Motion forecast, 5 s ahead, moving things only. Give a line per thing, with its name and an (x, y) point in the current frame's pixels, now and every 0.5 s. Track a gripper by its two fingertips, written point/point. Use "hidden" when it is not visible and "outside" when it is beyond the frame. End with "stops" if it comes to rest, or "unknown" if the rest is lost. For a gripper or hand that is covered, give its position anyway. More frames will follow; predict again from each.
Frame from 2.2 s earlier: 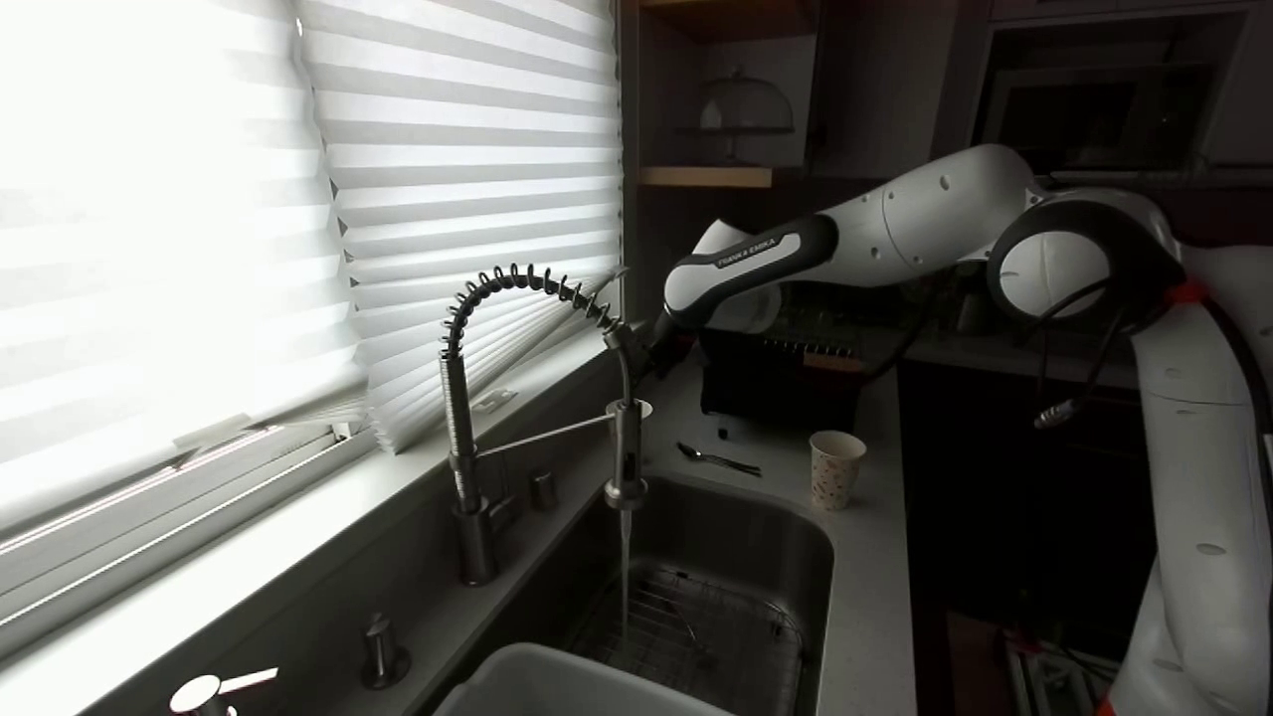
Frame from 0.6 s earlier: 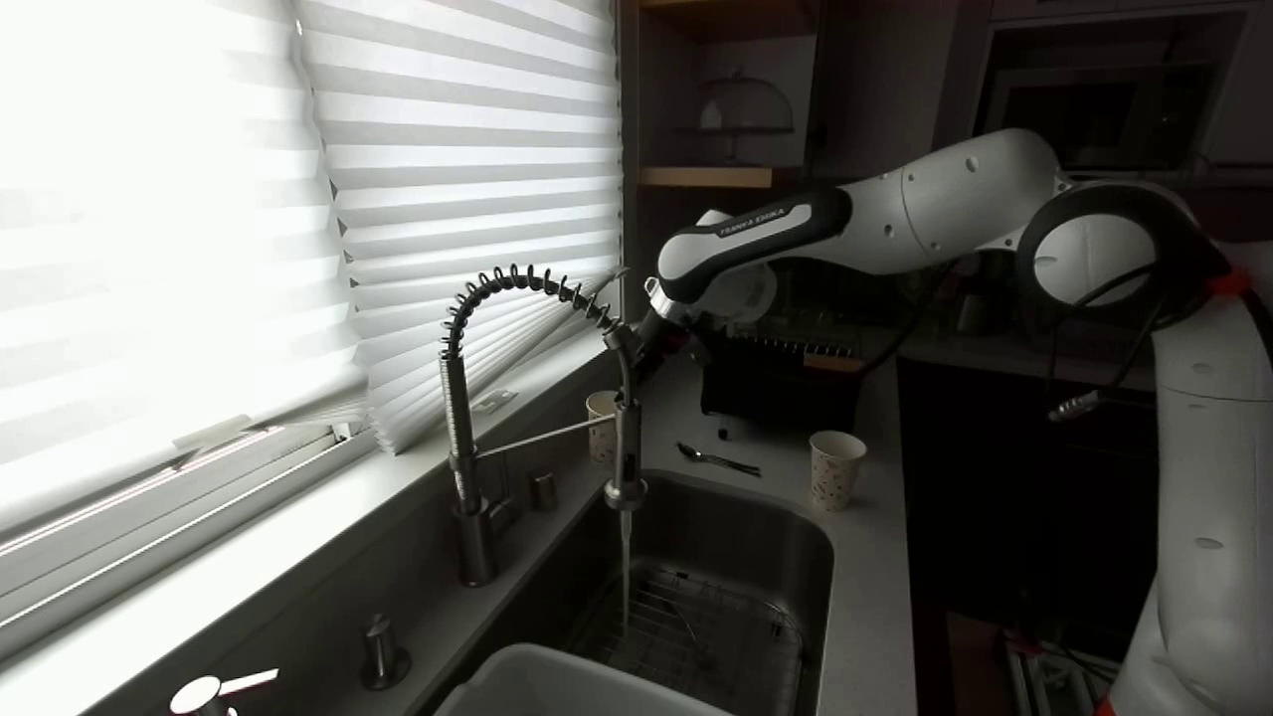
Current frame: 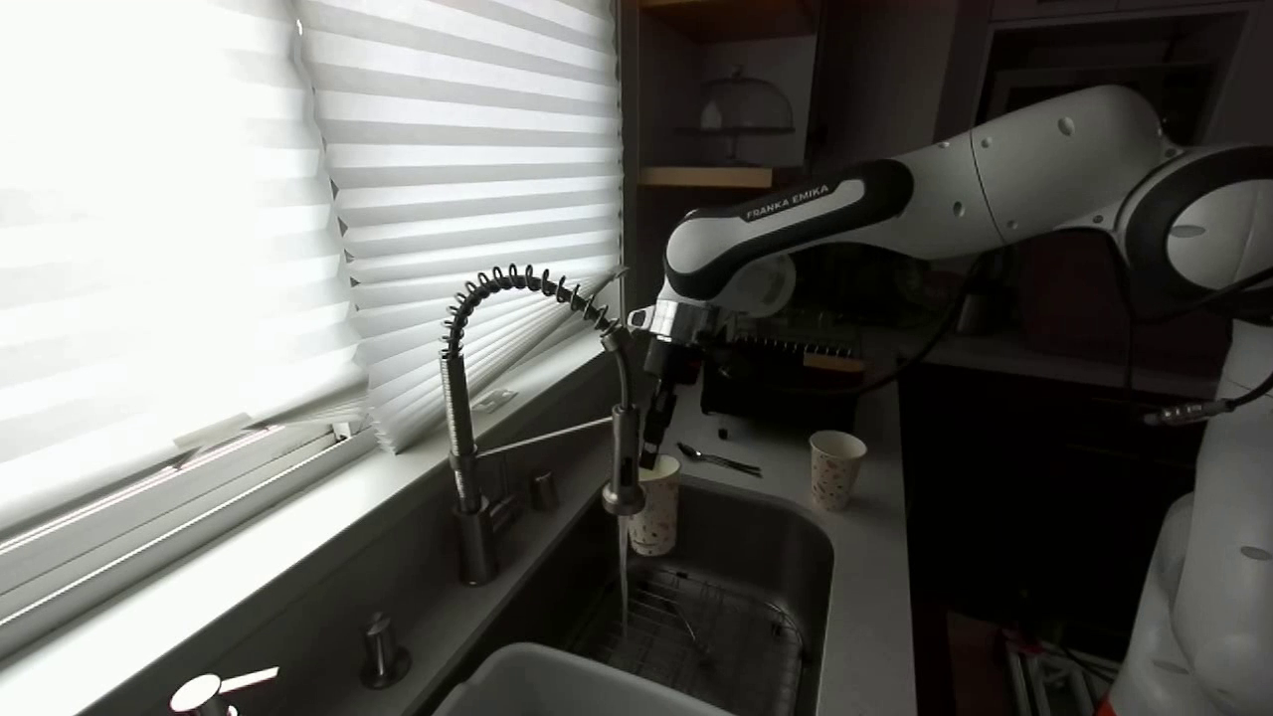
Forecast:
patterned paper cup: (650, 505) (676, 537) (650, 543) (627, 546) (631, 542) (643, 531) (673, 451) (670, 421) (649, 422) (638, 430) (637, 431)
gripper: (647, 467)/(647, 468) (673, 501)/(673, 502) (648, 504)/(647, 505) (626, 507)/(626, 508) (626, 511)/(626, 512) (643, 497)/(643, 498) (682, 421)/(681, 422) (685, 401)/(683, 401) (666, 401)/(664, 401) (656, 410)/(653, 410) (660, 387)/(635, 386)

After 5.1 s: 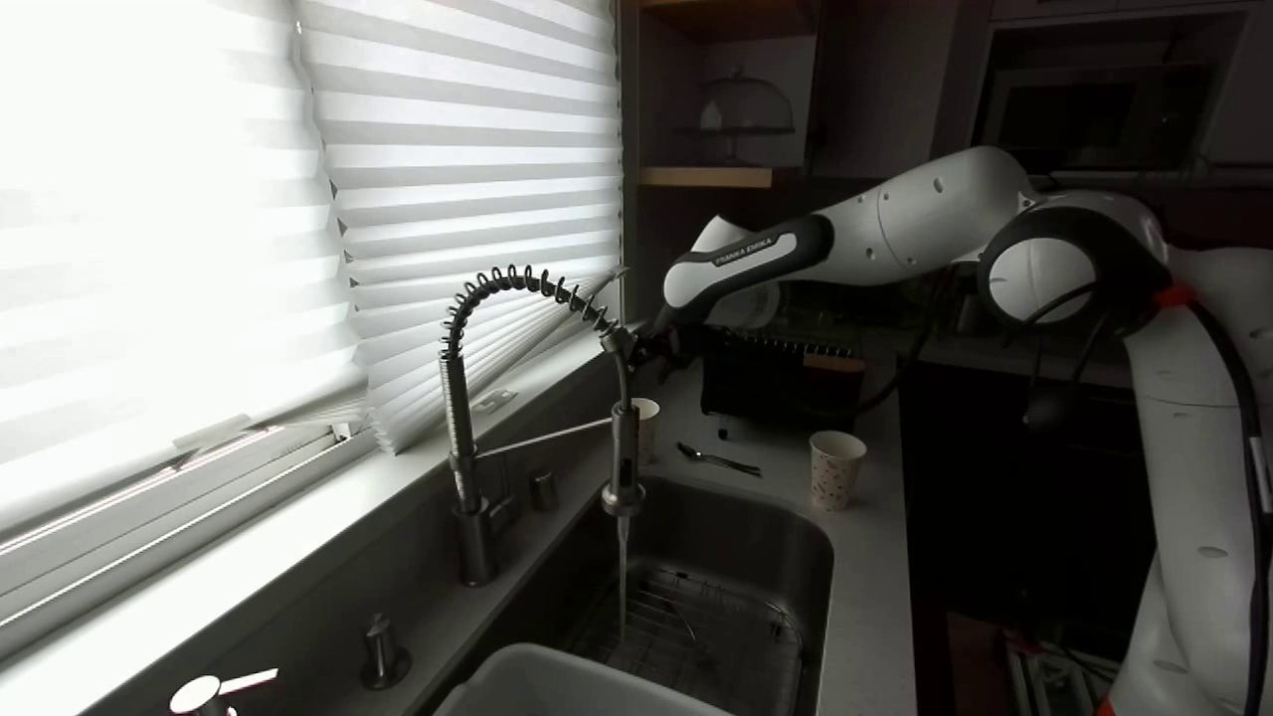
gripper: (658, 382)/(631, 381) (624, 356)/(589, 355) (619, 354)/(584, 352) (569, 375)/(534, 366) (561, 403)/(527, 392) (542, 430)/(522, 423) (518, 443)/(517, 443) (509, 450)/(509, 450) stops

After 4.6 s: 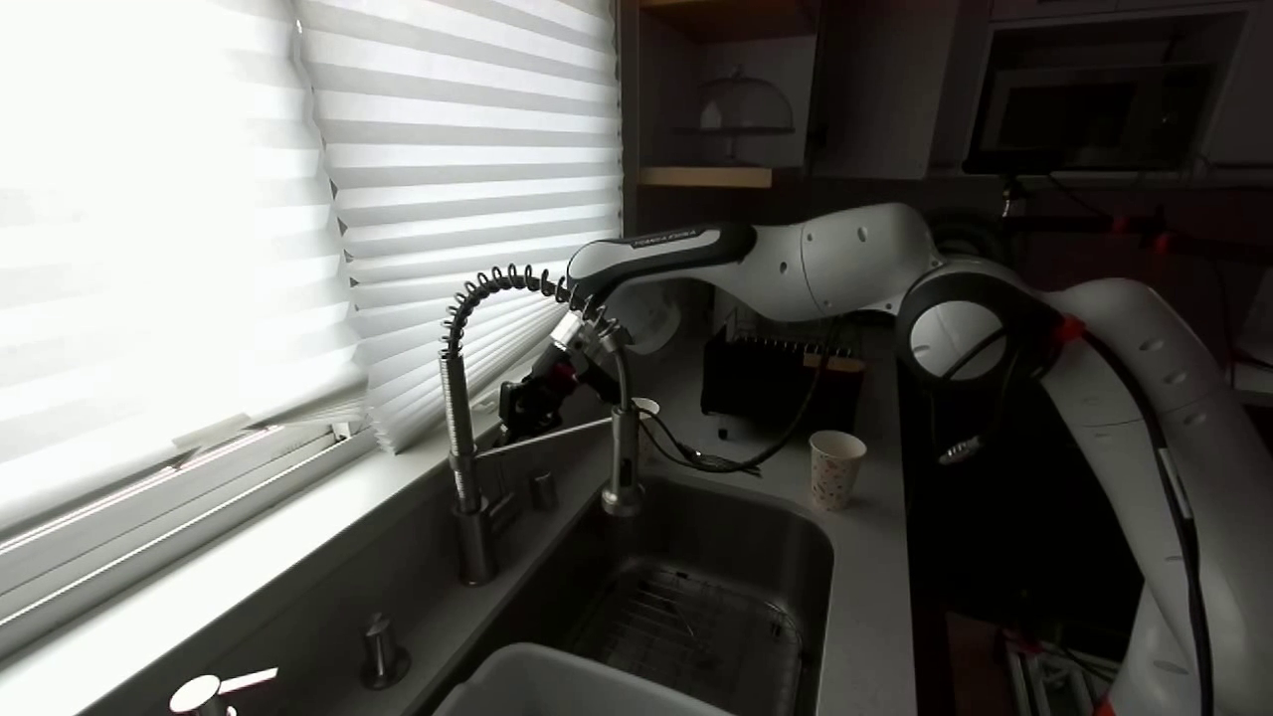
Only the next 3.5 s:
gripper: (500, 454)/(499, 454) (499, 454)/(499, 454) (511, 442)/(499, 436) (582, 384)/(551, 371) (658, 337)/(625, 333) (707, 302)/(675, 310) (743, 273)/(706, 285) (758, 271)/(717, 283)

